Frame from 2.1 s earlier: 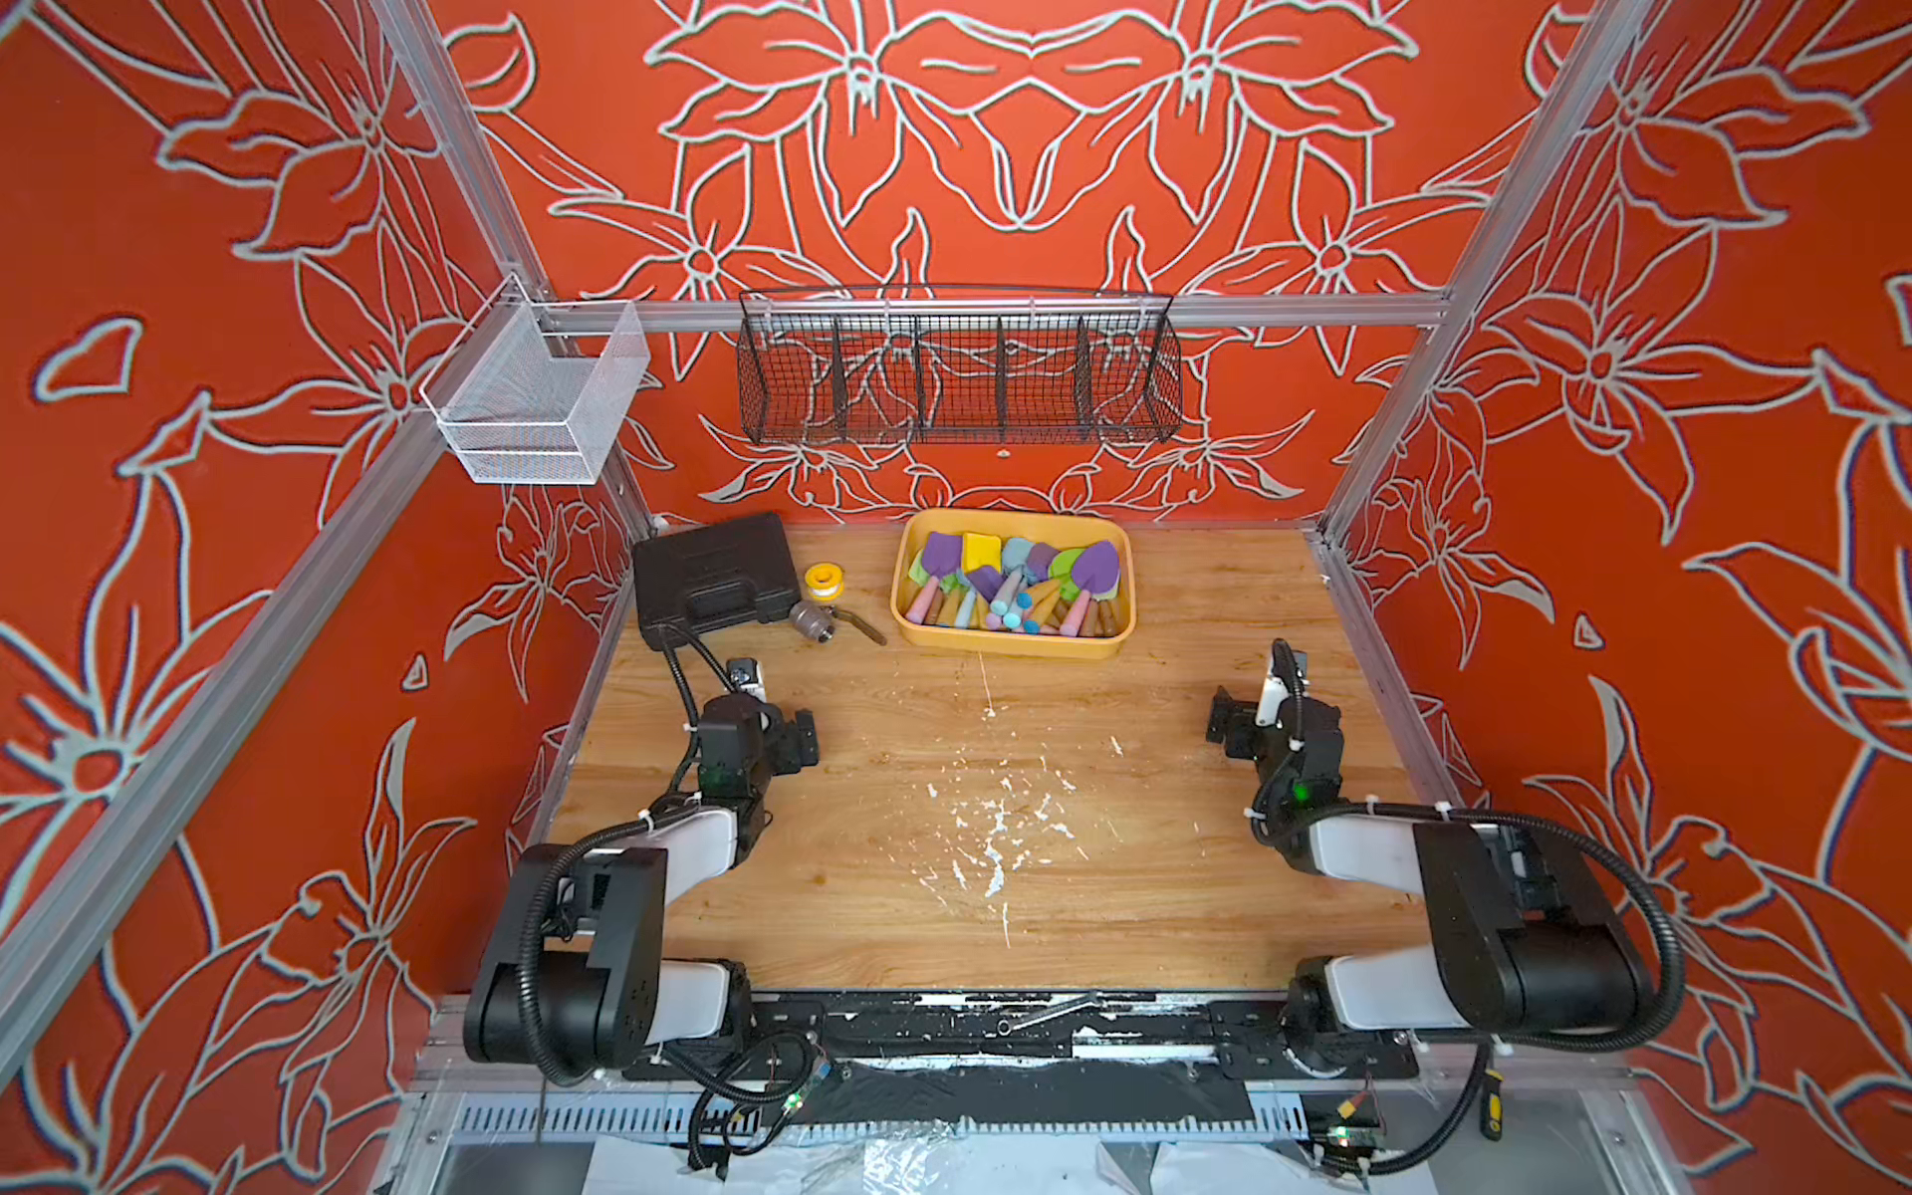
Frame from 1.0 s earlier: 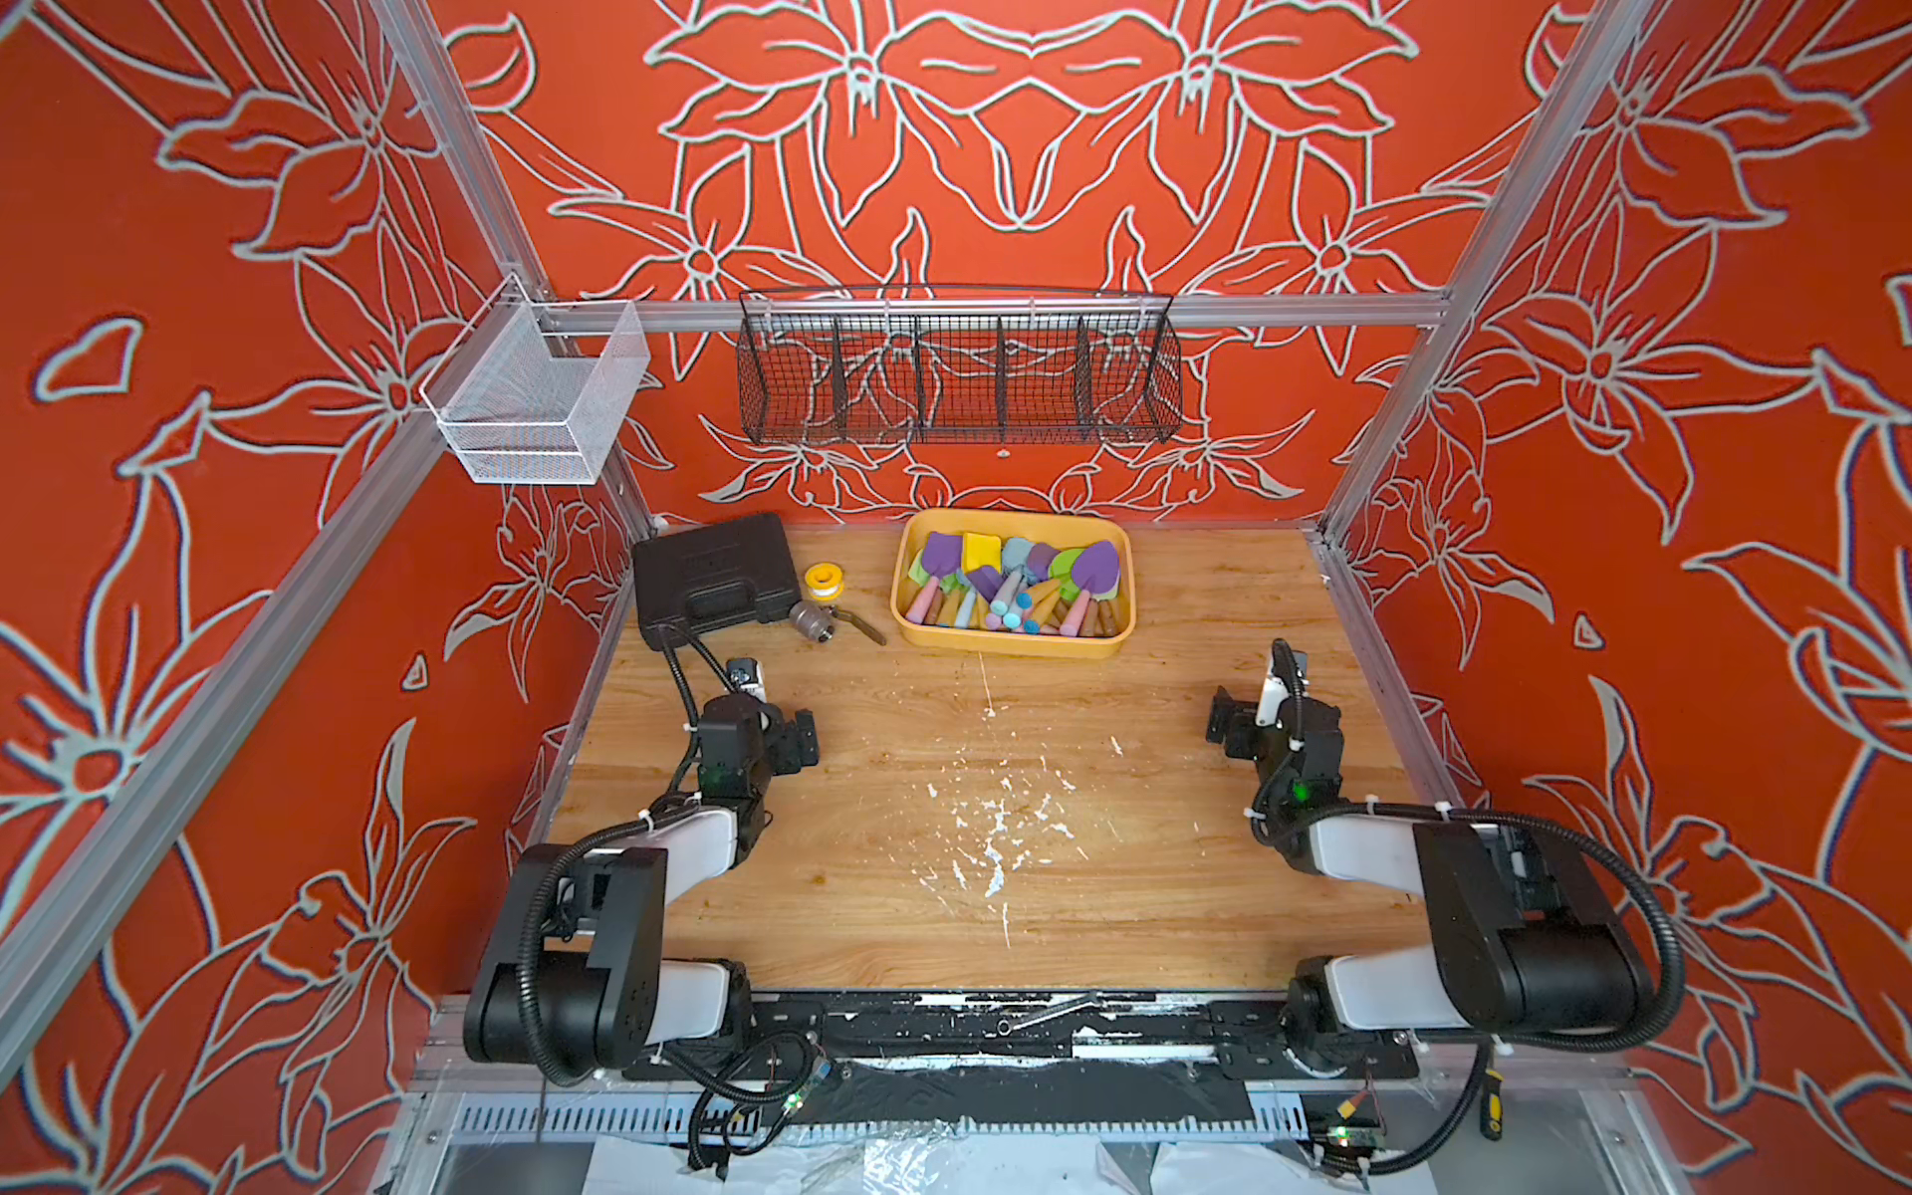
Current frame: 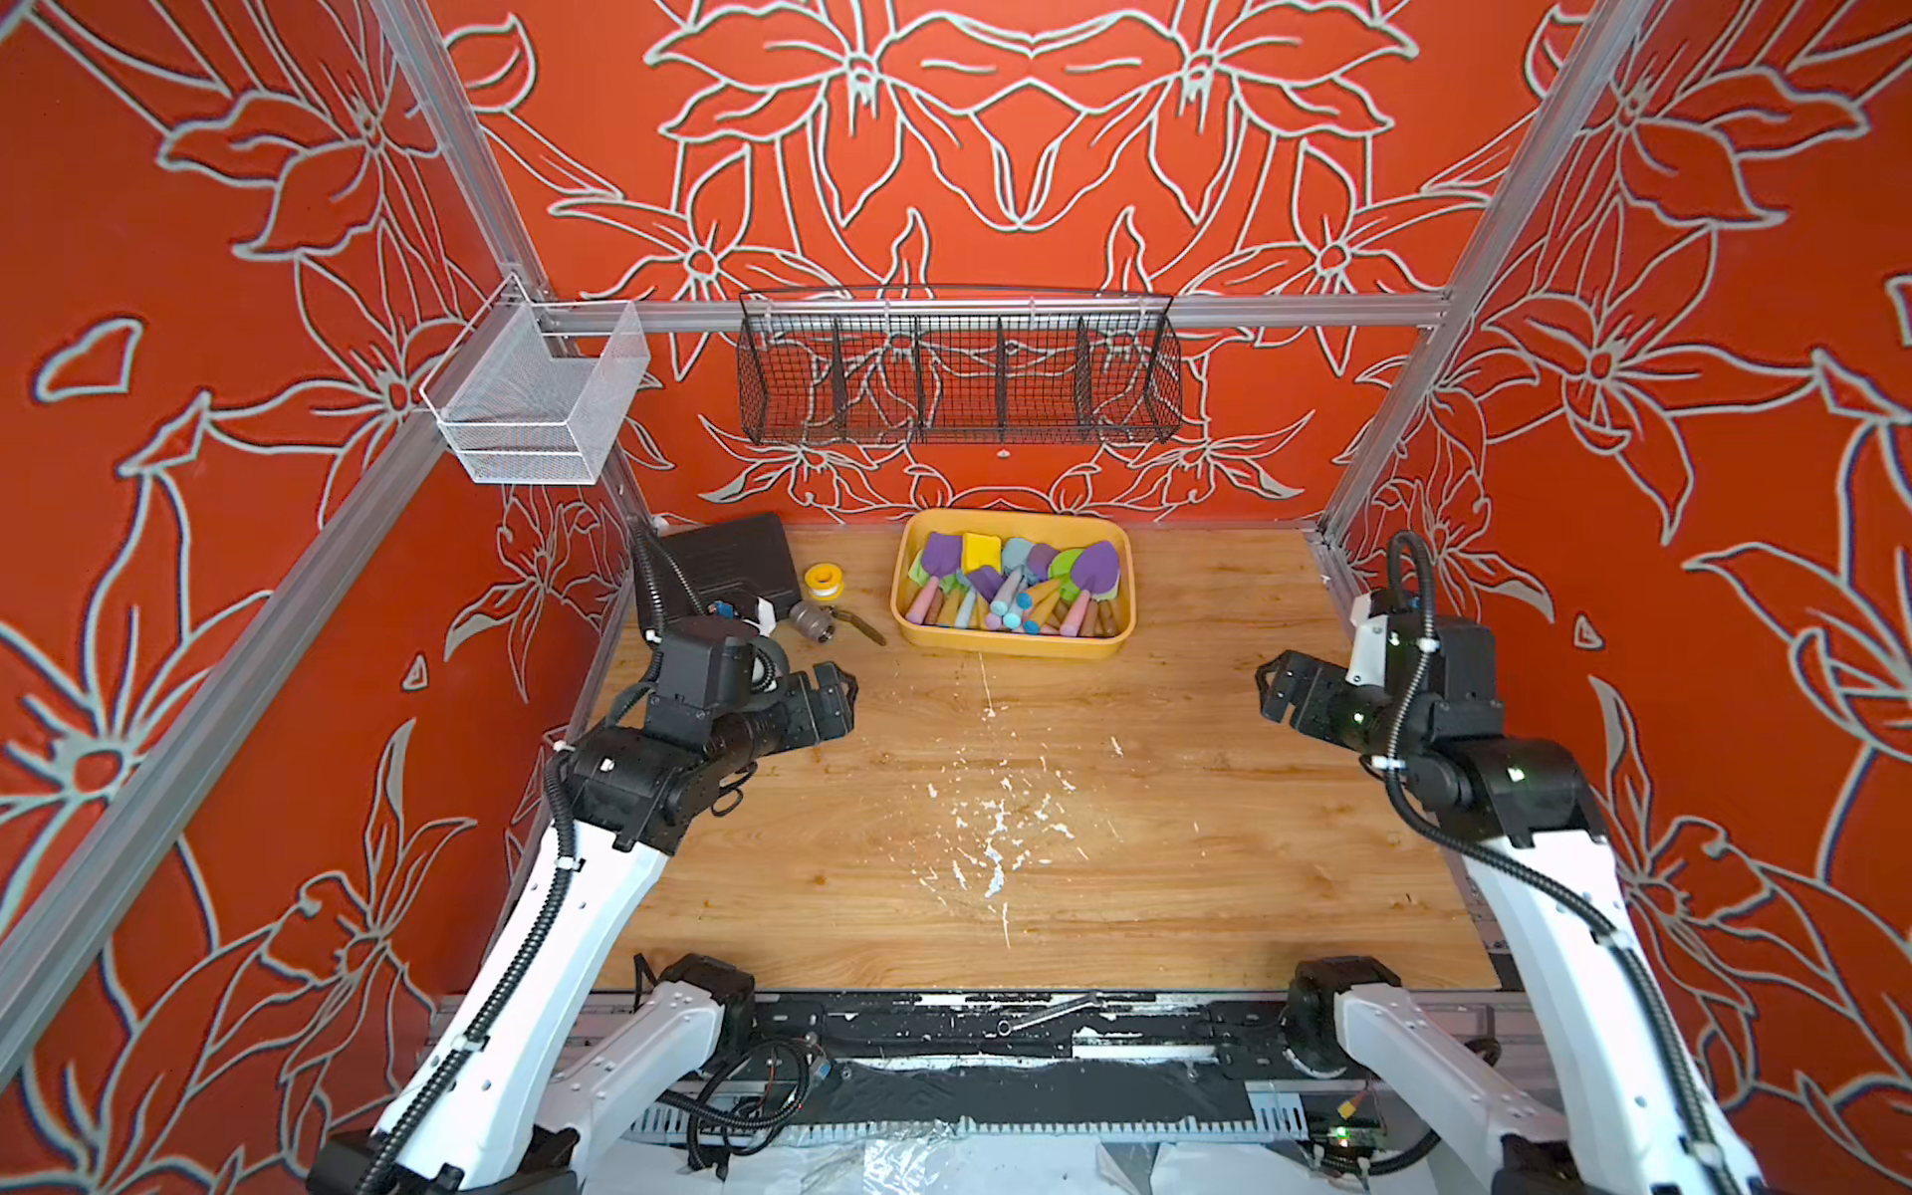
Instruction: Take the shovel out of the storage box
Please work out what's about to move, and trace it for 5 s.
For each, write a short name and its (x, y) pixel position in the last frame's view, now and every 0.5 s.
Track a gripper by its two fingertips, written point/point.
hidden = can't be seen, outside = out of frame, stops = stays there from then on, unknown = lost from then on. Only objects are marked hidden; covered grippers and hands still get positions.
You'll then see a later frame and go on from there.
purple shovel with pink handle: (1090, 583) (1090, 583) (1090, 583) (1091, 580) (1093, 565) (1096, 550) (1146, 559) (1169, 568) (1165, 573) stops
left gripper: (854, 678)/(822, 663) (980, 684)/(939, 673) (988, 675)/(948, 667) (957, 685)/(915, 679) (944, 674)/(904, 669) (932, 662)/(892, 659) (985, 646)/(946, 639) (1000, 648)/(961, 640) (979, 661)/(938, 656) (961, 671)/(920, 669) (961, 666)/(919, 665)
right gripper: (1258, 672)/(1288, 654) (1178, 615)/(1206, 584) (1080, 582)/(1103, 566) (1066, 601)/(1095, 607) (1077, 590)/(1101, 595) (1088, 579)/(1107, 582) (1146, 600)/(1164, 601) (1171, 612)/(1189, 612) (1166, 612)/(1184, 612) (1160, 611)/(1178, 611) (1150, 603)/(1173, 603)

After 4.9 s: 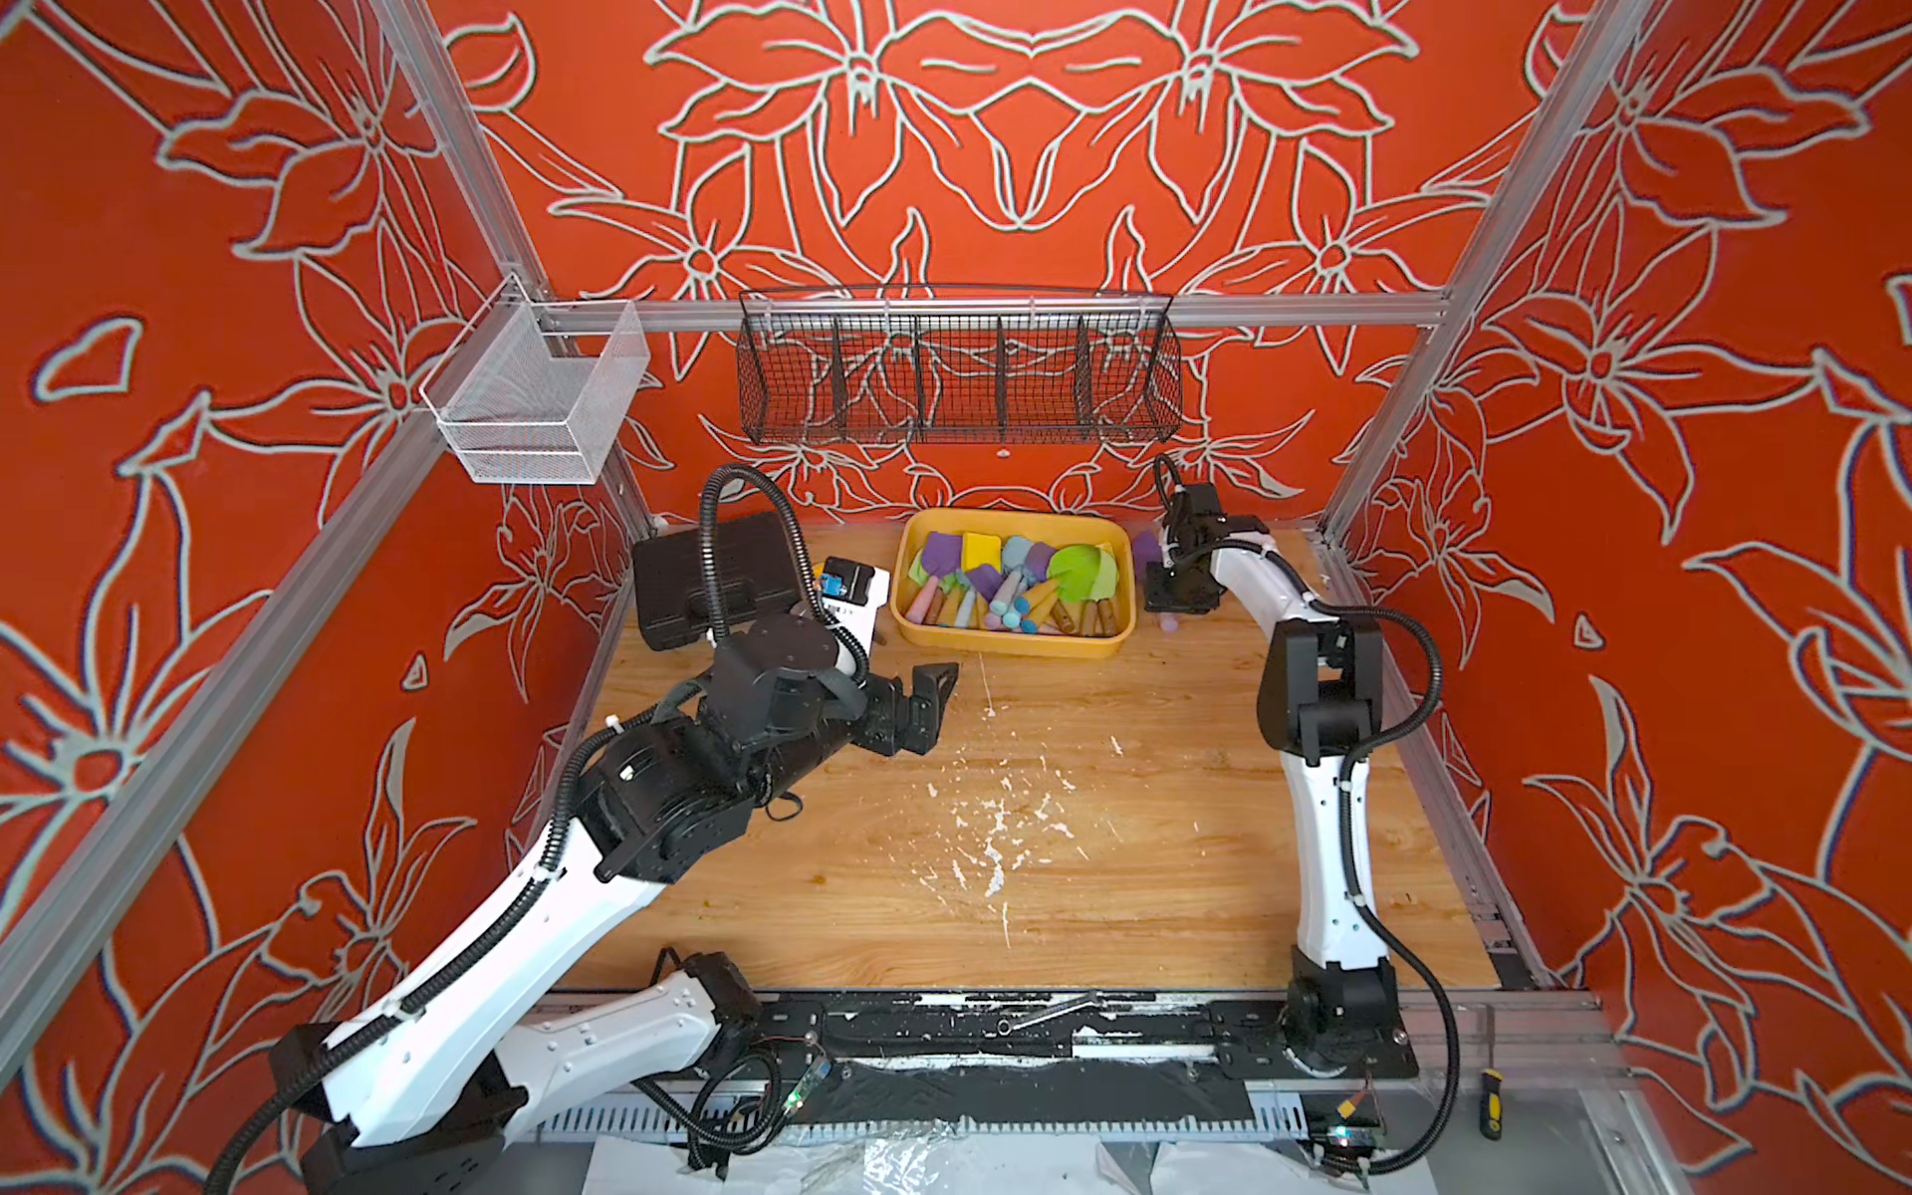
green shovel with blue-tipped handle: (1058, 586) (1058, 586) (1058, 586) (1058, 586) (1058, 586) (1058, 586) (1061, 590) (1078, 595) (1087, 596) (1113, 584) (1156, 568)
right gripper: (1153, 603)/(1171, 603) (1137, 590)/(1169, 595) (1106, 566)/(1136, 583) (1036, 586)/(1065, 606) (1035, 587)/(1061, 607) (1041, 593)/(1061, 609) (1049, 603)/(1065, 611) (1066, 614)/(1084, 620) (1069, 617)/(1087, 623) (1100, 609)/(1118, 614) (1156, 597)/(1174, 600)

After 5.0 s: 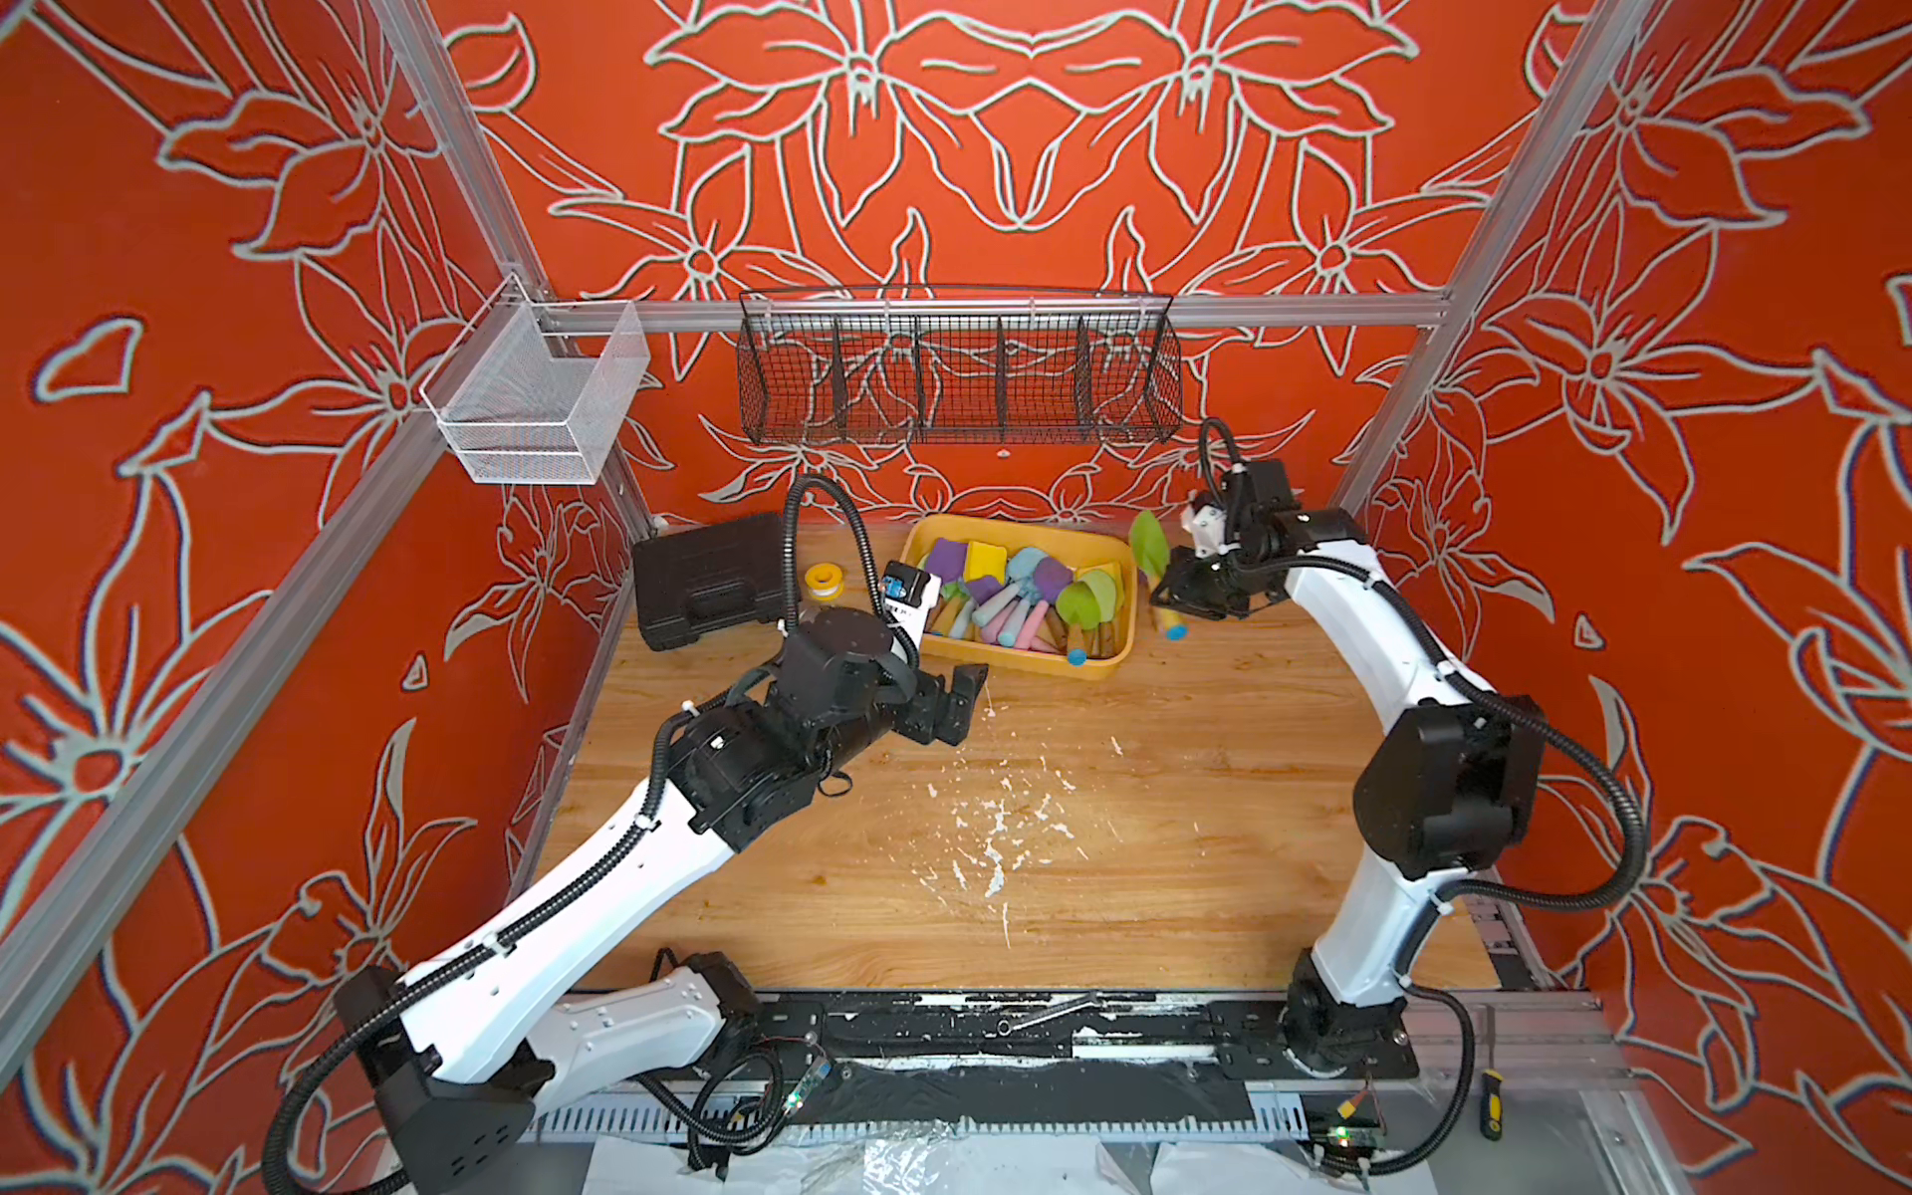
green shovel with blue-tipped handle: (1156, 568) (1196, 560) (1202, 566) stops
left gripper: (989, 669)/(950, 663) (1009, 659)/(972, 651) (1029, 650)/(994, 639) (1034, 648)/(998, 636) (1034, 648)/(998, 636) (1028, 648)/(992, 636) (1001, 648)/(962, 642) (976, 656)/(937, 654) (958, 664)/(919, 664) stops
right gripper: (1156, 597)/(1174, 600) (1198, 597)/(1216, 598) (1202, 595)/(1220, 595) (1201, 599)/(1219, 599) (1192, 603)/(1225, 603) (1186, 586)/(1222, 589) (1150, 553)/(1183, 571) (1072, 613)/(1101, 624) (1071, 627)/(1096, 635) (1080, 625)/(1098, 628) (1095, 612)/(1113, 614)

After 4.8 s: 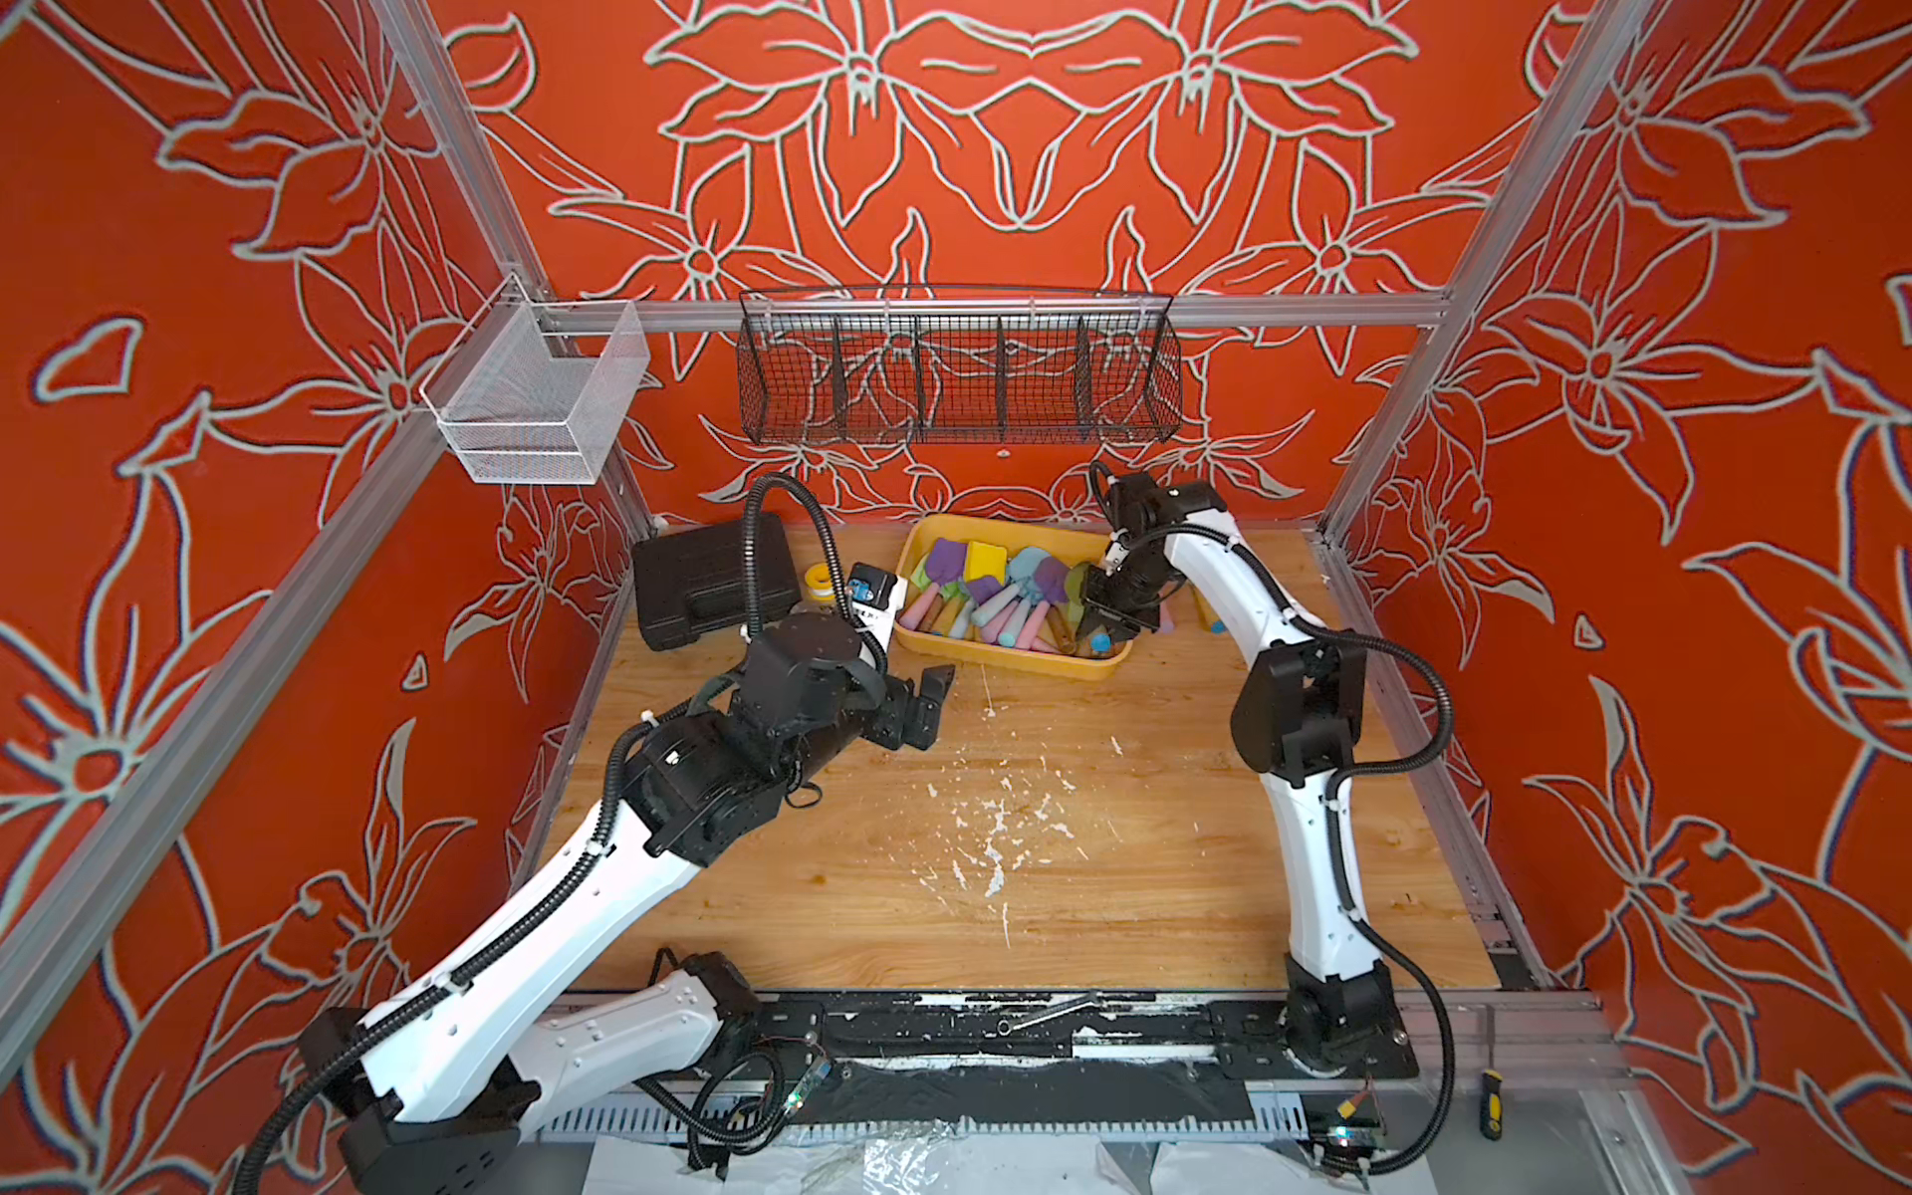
green shovel with blue-tipped handle: (1084, 603) (1108, 574) (1177, 541) (1212, 549) (1240, 559) (1242, 573) stops
left gripper: (953, 669)/(914, 669) (962, 666)/(923, 666) (971, 669)/(935, 666) (991, 661)/(955, 655) (1009, 654)/(973, 645) (1016, 654)/(980, 642) (1016, 654)/(980, 642) (1016, 654)/(980, 642) (997, 649)/(958, 642) (975, 660)/(936, 657) (954, 670)/(915, 670)
right gripper: (1084, 618)/(1102, 621) (1111, 603)/(1129, 603) (1177, 583)/(1195, 583) (1212, 591)/(1230, 591) (1240, 599)/(1258, 599) (1242, 607)/(1260, 607) (1237, 612)/(1255, 612) (1234, 597)/(1265, 600) (1246, 544)/(1276, 533) (1172, 563)/(1202, 572) (1079, 604)/(1114, 617)

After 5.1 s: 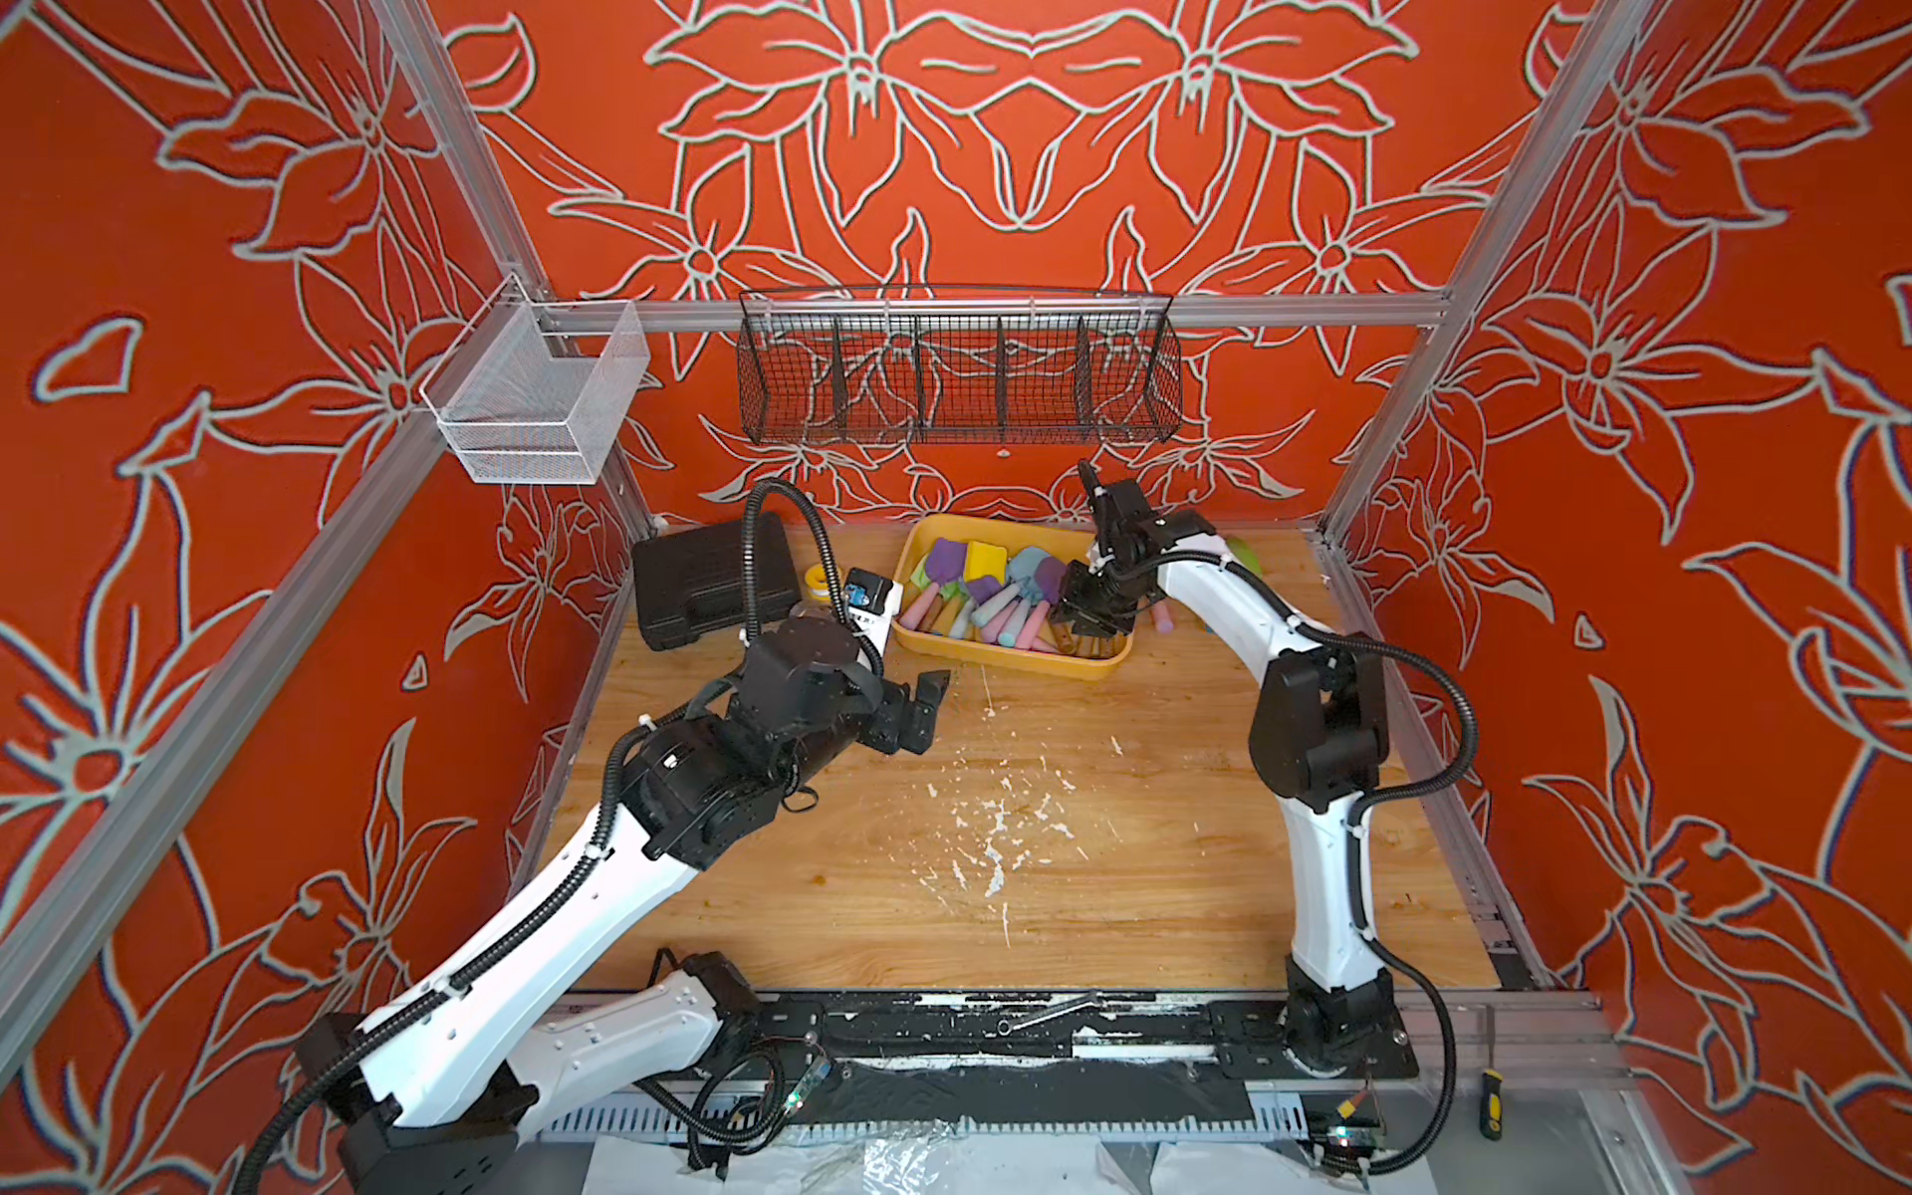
pale green shovel with wooden handle: (1093, 606) (1093, 606) (1093, 606) (1093, 606) (1087, 600) (1090, 583) (1165, 563) (1261, 568) (1286, 578) stops
left gripper: (950, 672)/(911, 672) (945, 674)/(906, 676) (941, 675)/(902, 678) (941, 675)/(902, 678) (944, 672)/(905, 675) (944, 672)/(905, 675) (949, 672)/(910, 673) (978, 675)/(942, 669) (1019, 675)/(989, 662) (1042, 668)/(1012, 653) (1046, 669)/(1016, 654)
right gripper: (1061, 612)/(1096, 624) (1067, 619)/(1100, 626) (1073, 625)/(1101, 628) (1075, 630)/(1093, 630) (1079, 618)/(1096, 618) (1081, 606)/(1099, 606) (1161, 597)/(1179, 597) (1256, 603)/(1274, 603) (1282, 608)/(1300, 608) stops

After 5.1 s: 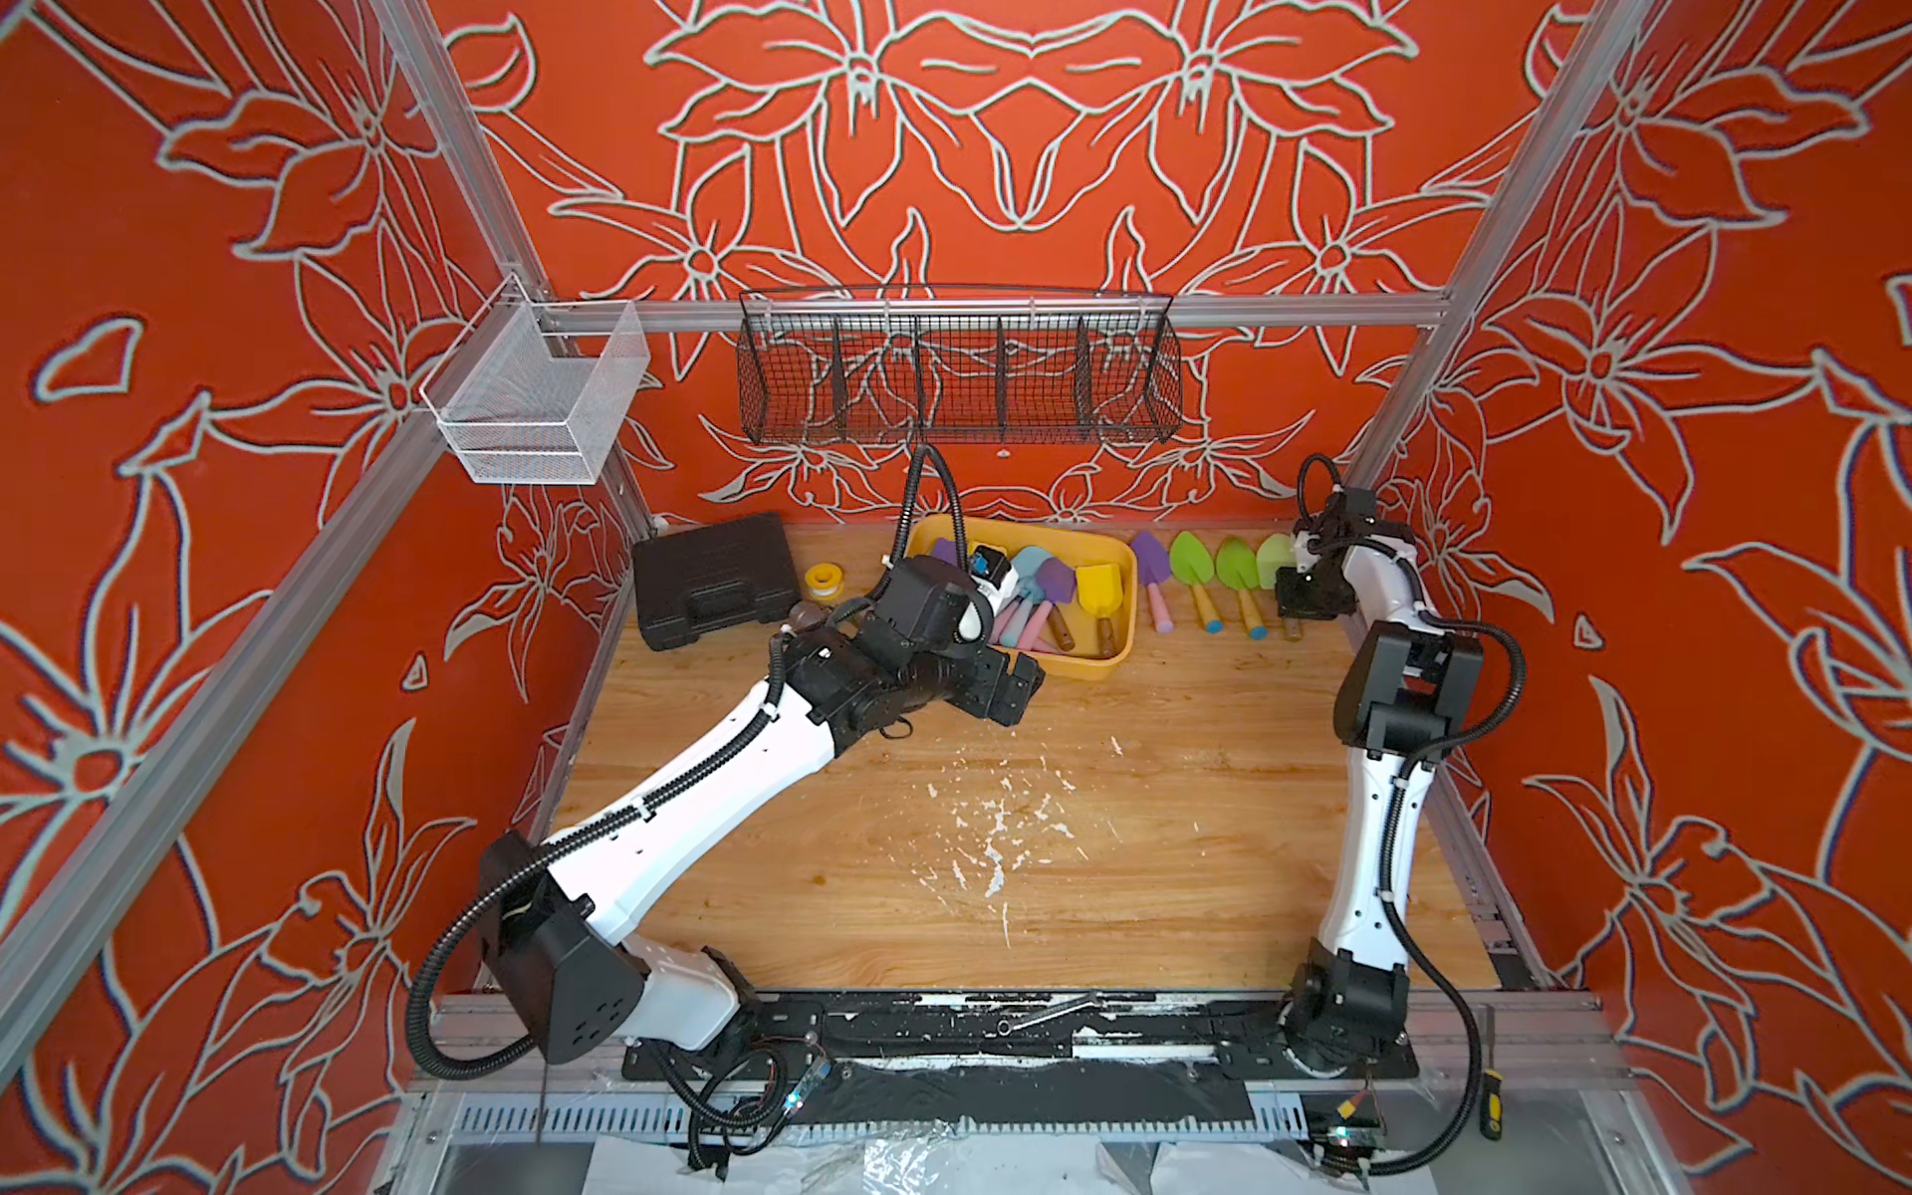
yellow shovel with wooden handle: (1099, 603) (1099, 603) (1099, 603) (1099, 603) (1099, 603) (1099, 603) (1099, 603) (1099, 603) (1099, 603) (1105, 592) (1111, 523)
left gripper: (1046, 669)/(1016, 654) (1041, 666)/(1011, 651) (1028, 661)/(997, 648) (986, 659)/(949, 652) (942, 682)/(902, 686) (910, 697)/(865, 706) (905, 702)/(860, 711) (916, 697)/(874, 703) (932, 690)/(893, 690) (980, 663)/(941, 660) (1055, 621)/(1022, 600)
right gripper: (1282, 609)/(1300, 609) (1277, 606)/(1303, 608) (1276, 589)/(1308, 587) (1263, 544)/(1292, 525) (1147, 607)/(1175, 589) (1072, 622)/(1104, 615) (1058, 627)/(1099, 627) (1071, 624)/(1105, 624) (1087, 624)/(1108, 624) (1093, 603)/(1111, 606) (1093, 550)/(1111, 556)

